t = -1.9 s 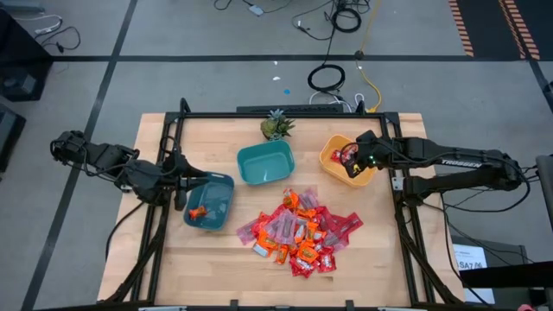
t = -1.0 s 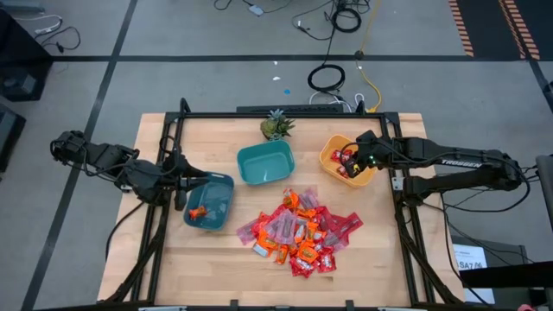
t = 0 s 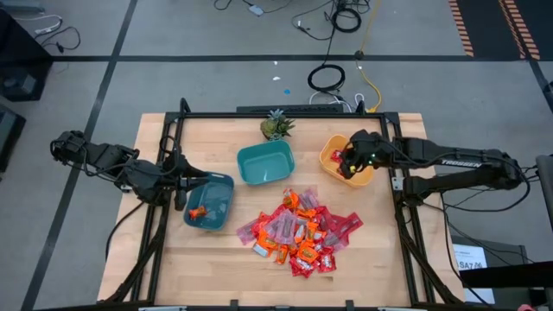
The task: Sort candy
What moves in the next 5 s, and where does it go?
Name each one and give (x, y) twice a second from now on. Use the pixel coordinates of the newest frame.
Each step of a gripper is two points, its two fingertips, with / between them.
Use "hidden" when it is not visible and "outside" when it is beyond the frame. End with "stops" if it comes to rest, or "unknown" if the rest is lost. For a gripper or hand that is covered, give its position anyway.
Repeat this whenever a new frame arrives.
long pink candy packet: (308, 201) (308, 201) (308, 201) (308, 201) (308, 201) (308, 201) (309, 198) (312, 194) hidden hidden (267, 165)
robot's right gripper: (339, 155)/(343, 152) (332, 162)/(335, 159) (327, 158)/(334, 151) (312, 182)/(318, 168) (307, 197)/(313, 186) (305, 203)/(311, 193) (309, 201)/(310, 199) (309, 185)/(309, 184) (286, 149)/(287, 149) (271, 142)/(272, 141) (268, 144)/(271, 138)

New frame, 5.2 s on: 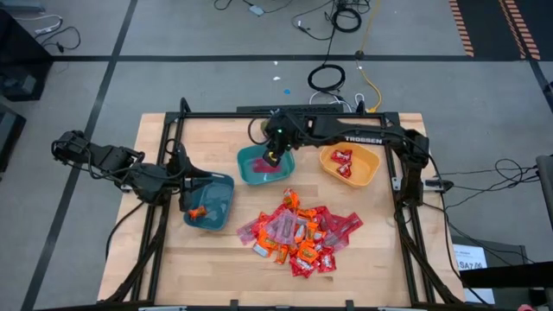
robot's left gripper: (212, 175)/(214, 181) (212, 175)/(213, 181) (217, 179)/(219, 185) (234, 189)/(236, 195) (261, 186)/(263, 192) (272, 186)/(275, 191) (272, 174)/(279, 185) (283, 181)/(288, 194) (289, 194)/(293, 206) (290, 198)/(293, 206) (293, 198)/(294, 198)
robot's right gripper: (267, 145)/(271, 140) (278, 155)/(282, 149) (284, 182)/(286, 174) (316, 201)/(318, 195) (336, 216)/(338, 209) stops

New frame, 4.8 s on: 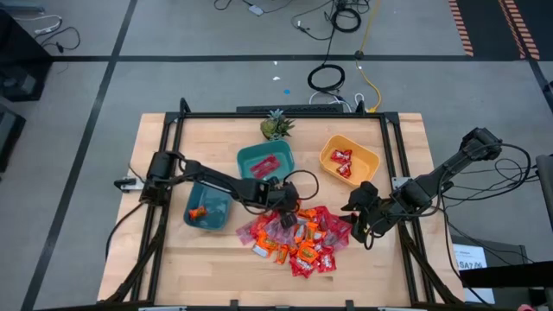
orange candy packet: (292, 200) (281, 181) (239, 207) (239, 207) (239, 207) (239, 207) (239, 207) (239, 207) hidden hidden (239, 207)
robot's left gripper: (292, 203)/(292, 204) (280, 185)/(281, 185) (219, 179)/(219, 179) (216, 184)/(216, 184) (217, 185)/(217, 185) (224, 187)/(225, 189) (226, 185)/(232, 190) (231, 185)/(240, 193) (246, 198)/(251, 210) (246, 204)/(248, 215) (240, 204)/(242, 215)

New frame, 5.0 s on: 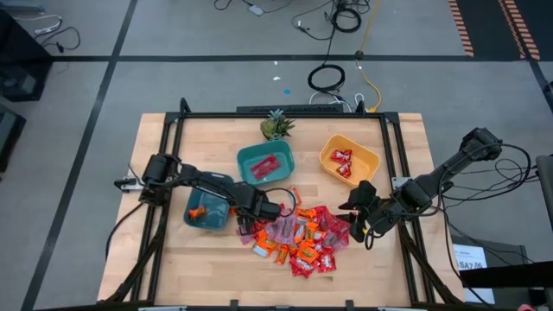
orange candy packet: (239, 207) (239, 205) hidden (219, 176) hidden (225, 202) stops
robot's left gripper: (240, 204)/(242, 215) (244, 206)/(245, 206) (246, 192)/(246, 192) (218, 180)/(218, 180) (216, 191)/(217, 192) (214, 190)/(218, 193) (217, 191)/(221, 194) (220, 193)/(224, 196) (220, 193)/(223, 197) (232, 198)/(233, 202) (236, 195)/(237, 200)
robot's right gripper: (337, 216)/(339, 208) (337, 216)/(339, 208) (336, 216)/(339, 208) (337, 216)/(339, 209) (337, 216)/(339, 209) (337, 216)/(339, 209) (337, 218)/(338, 209) (331, 218)/(332, 210) (324, 216)/(325, 207) (329, 209)/(332, 205) (343, 214)/(346, 209)

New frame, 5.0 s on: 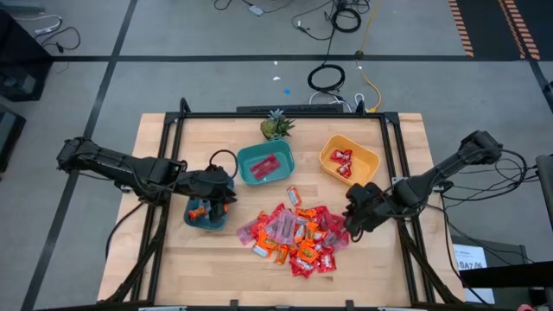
long pink candy packet: (347, 225) hidden hidden (344, 222) (335, 212) (310, 194) (285, 177) (272, 168) stops
robot's right gripper: (343, 214)/(346, 209) (345, 232)/(349, 218) (343, 234)/(345, 226) (350, 225)/(351, 224) (344, 217)/(344, 217) (303, 173)/(304, 173) (270, 157)/(271, 155) (268, 158)/(273, 150) (268, 159)/(273, 151) (281, 162)/(284, 151) (307, 189)/(309, 179)

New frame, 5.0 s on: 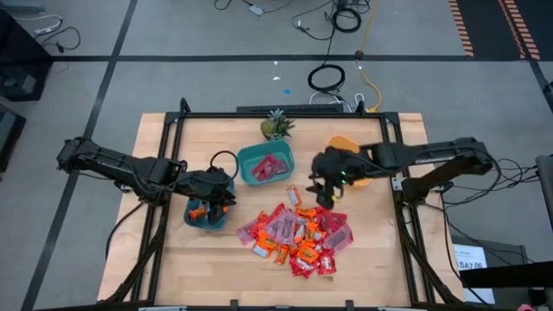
robot's left gripper: (235, 198)/(236, 203) (235, 198)/(236, 203) (235, 198)/(236, 203) (237, 195)/(238, 200) (237, 195)/(238, 202) (236, 192)/(239, 200) (254, 197)/(254, 208) (266, 222)/(264, 233) (265, 232)/(263, 242) (265, 232)/(263, 241) (263, 236)/(263, 237)
robot's right gripper: (307, 189)/(309, 179) (317, 209)/(318, 198) (312, 213)/(312, 202) stops

